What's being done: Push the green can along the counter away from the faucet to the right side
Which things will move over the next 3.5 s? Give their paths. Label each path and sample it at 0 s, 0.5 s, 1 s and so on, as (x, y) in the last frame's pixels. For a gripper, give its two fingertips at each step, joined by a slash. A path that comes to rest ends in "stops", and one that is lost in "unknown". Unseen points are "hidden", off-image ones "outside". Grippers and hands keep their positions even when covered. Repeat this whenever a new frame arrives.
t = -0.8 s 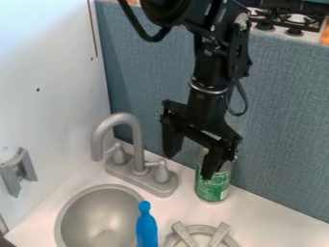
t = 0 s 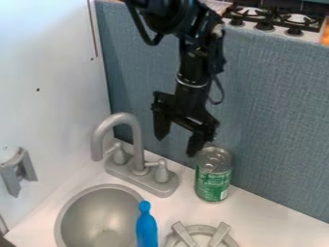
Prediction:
green can: (213, 175) (213, 175) (213, 175) (213, 175) (213, 175) (242, 185) (297, 209) (322, 220)
robot gripper: (159, 140)/(190, 156) (154, 142)/(181, 157) (154, 144)/(179, 158) (155, 145)/(178, 160) (157, 146)/(181, 160) (187, 164)/(209, 178) (250, 184)/(272, 202) (273, 197)/(300, 220)

